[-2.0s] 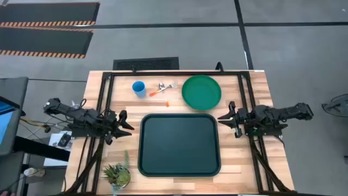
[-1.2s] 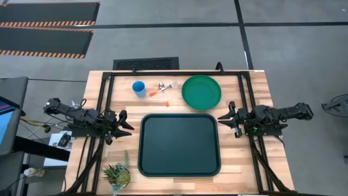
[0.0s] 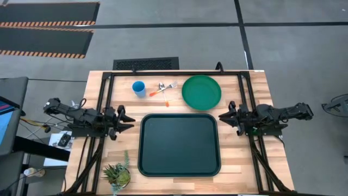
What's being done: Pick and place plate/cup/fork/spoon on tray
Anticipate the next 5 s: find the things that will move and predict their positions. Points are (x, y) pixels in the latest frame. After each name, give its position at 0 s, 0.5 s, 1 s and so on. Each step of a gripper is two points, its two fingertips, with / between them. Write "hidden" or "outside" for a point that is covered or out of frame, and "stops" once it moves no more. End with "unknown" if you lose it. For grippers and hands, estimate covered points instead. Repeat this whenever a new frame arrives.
blue cup: (139, 89) (139, 89) (139, 89) (139, 89) (139, 89) (139, 89) (138, 90) (139, 97) (147, 114) (150, 120) (151, 121)
robot's left gripper: (136, 121)/(134, 126) (129, 100)/(129, 103) (133, 84)/(138, 89) (129, 70)/(135, 73) (135, 77)/(140, 81) (132, 81)/(136, 85) (134, 85)/(135, 85) (136, 91)/(136, 91) (147, 114)/(147, 114) stops
robot's right gripper: (220, 119)/(219, 116) (220, 114)/(219, 112) (221, 103)/(223, 98) stops

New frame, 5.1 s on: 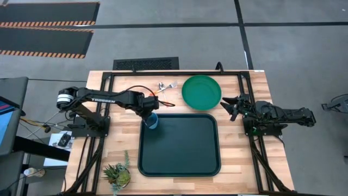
robot's left gripper: (149, 114)/(149, 114) (147, 112)/(148, 114) (146, 112)/(147, 115) (149, 110)/(151, 114) (155, 99)/(159, 106) (160, 88)/(164, 95) (157, 90)/(161, 97) (157, 89)/(161, 96) (161, 91)/(164, 96) (175, 95)/(178, 99) (174, 85)/(179, 91)
robot's right gripper: (221, 103)/(223, 98) (221, 103)/(223, 98) (221, 103)/(223, 98) (220, 103)/(223, 99) (221, 97)/(225, 94) (221, 89)/(225, 88) (219, 91)/(225, 91) (216, 94)/(222, 94) (218, 92)/(218, 92) (220, 83)/(220, 83) (221, 83)/(221, 83)

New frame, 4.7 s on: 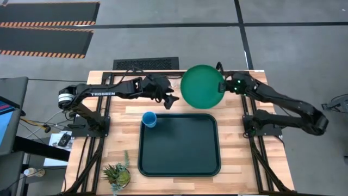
green plate: (203, 87) (199, 89) (197, 89) (194, 91) (191, 94) (184, 104) (173, 127) (163, 150) (160, 154) (160, 154) (159, 151)
robot's left gripper: (174, 90)/(179, 97) (173, 83)/(179, 88) (176, 87)/(180, 90) (176, 87)/(176, 87) (173, 88)/(173, 88) (162, 96)/(162, 96) (147, 129)/(147, 129) (141, 147)/(141, 147) (145, 152)/(145, 152) (142, 148)/(142, 148) (142, 146)/(142, 146)
robot's right gripper: (221, 83)/(221, 83) (218, 84)/(218, 84) (217, 85)/(217, 85) (214, 87)/(215, 86) (213, 88)/(218, 86) (216, 94)/(220, 90) (217, 96)/(222, 92) stops

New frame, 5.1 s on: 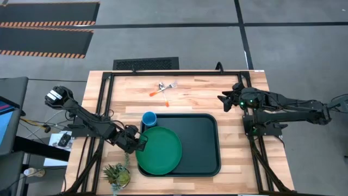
robot's left gripper: (141, 145)/(142, 146) (139, 144)/(144, 146) (139, 142)/(146, 145) (140, 136)/(145, 137) (142, 101)/(146, 104) (160, 88)/(165, 94) (172, 82)/(176, 89) (167, 79)/(171, 86) (165, 82)/(169, 89) (164, 81)/(168, 88) (164, 85)/(167, 91)
robot's right gripper: (218, 97)/(222, 93) (218, 97)/(222, 93) (218, 97)/(222, 93) (216, 98)/(221, 94) (208, 99)/(213, 94) stops

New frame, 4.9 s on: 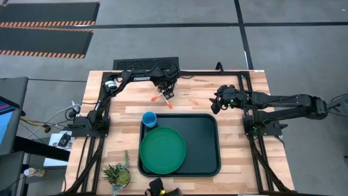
orange-handled fork: (164, 93) (164, 92) (165, 88) (177, 96) (192, 120) (200, 139) (198, 147) (196, 148) (196, 150) stops
robot's left gripper: (164, 85)/(167, 91) (166, 89)/(166, 89) (169, 86)/(169, 86) (182, 94)/(182, 94) (193, 119)/(193, 119) (203, 135)/(203, 135) (201, 142)/(201, 142) (196, 143)/(196, 143) (197, 145)/(197, 145) stops
robot's right gripper: (209, 99)/(214, 94) (209, 99)/(214, 94) (209, 99)/(214, 94) (219, 102)/(225, 98) (224, 100)/(230, 96) stops

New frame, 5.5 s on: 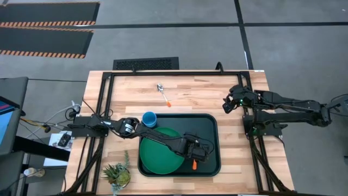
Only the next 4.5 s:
robot's left gripper: (196, 146)/(197, 147) (195, 146)/(198, 146) (197, 144)/(201, 145) (182, 95)/(187, 98) (163, 79)/(171, 82) (161, 72)/(166, 77) (160, 80)/(164, 85) (159, 82)/(163, 86) stops
robot's right gripper: (223, 99)/(229, 95) (223, 99)/(229, 95) (223, 99)/(229, 95) (222, 100)/(228, 95) (216, 99)/(222, 95) (214, 100)/(220, 96) stops

